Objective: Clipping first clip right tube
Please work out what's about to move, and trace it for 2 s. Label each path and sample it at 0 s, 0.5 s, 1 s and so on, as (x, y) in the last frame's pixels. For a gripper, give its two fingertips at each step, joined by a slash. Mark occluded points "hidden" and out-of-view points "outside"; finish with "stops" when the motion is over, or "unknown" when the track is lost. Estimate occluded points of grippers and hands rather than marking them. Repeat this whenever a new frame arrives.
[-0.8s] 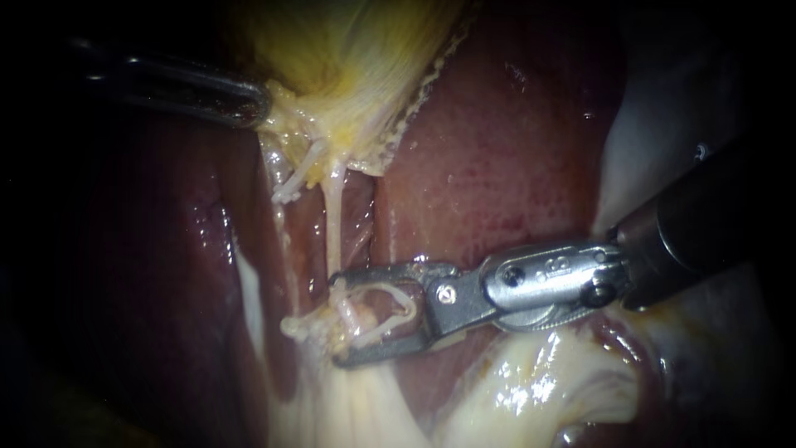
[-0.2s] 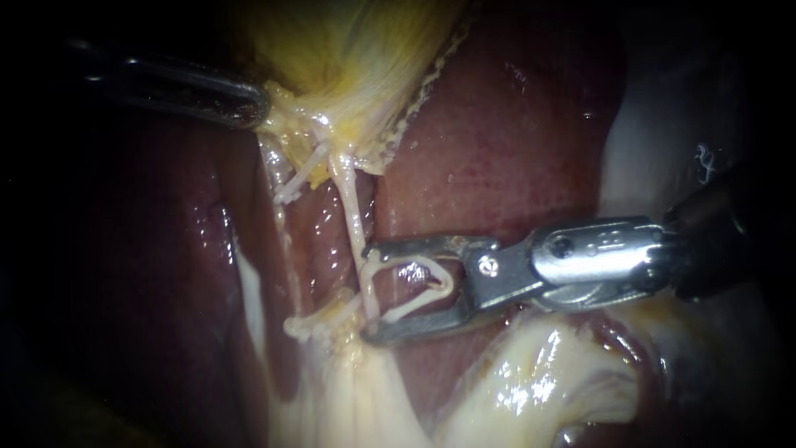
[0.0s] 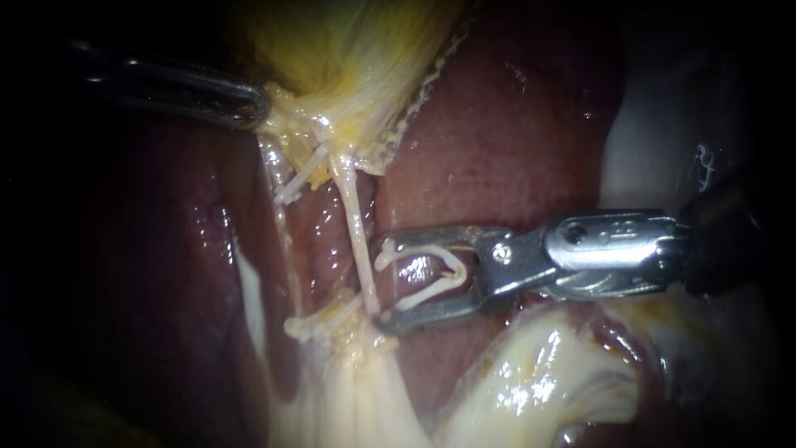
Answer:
white surgical clip: (424, 275) (393, 284) (370, 312) (368, 323) (366, 319)
right gripper: (376, 241)/(378, 324) (355, 261)/(350, 328) (329, 291)/(327, 358) (323, 304)/(323, 370) (317, 320)/(314, 344)

